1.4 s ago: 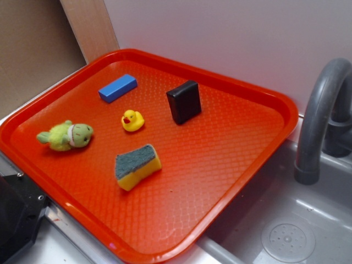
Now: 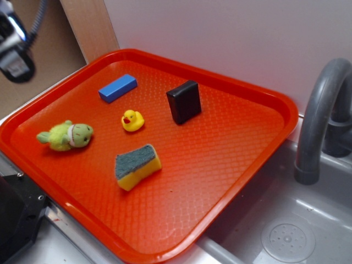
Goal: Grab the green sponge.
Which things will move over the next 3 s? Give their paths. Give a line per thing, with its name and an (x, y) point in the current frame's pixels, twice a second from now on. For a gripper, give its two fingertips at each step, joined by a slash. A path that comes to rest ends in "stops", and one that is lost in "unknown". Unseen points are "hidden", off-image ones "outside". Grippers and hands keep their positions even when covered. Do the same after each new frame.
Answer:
green and yellow sponge: (137, 167) (137, 167) (137, 167) (137, 167) (138, 169) (145, 151) (119, 108)
black robot gripper: (21, 75)/(0, 50) (57, 111)/(26, 84) (92, 146)/(52, 119) (130, 176)/(83, 149) (167, 188)/(131, 165) (175, 166)/(145, 142) (153, 122)/(121, 94)

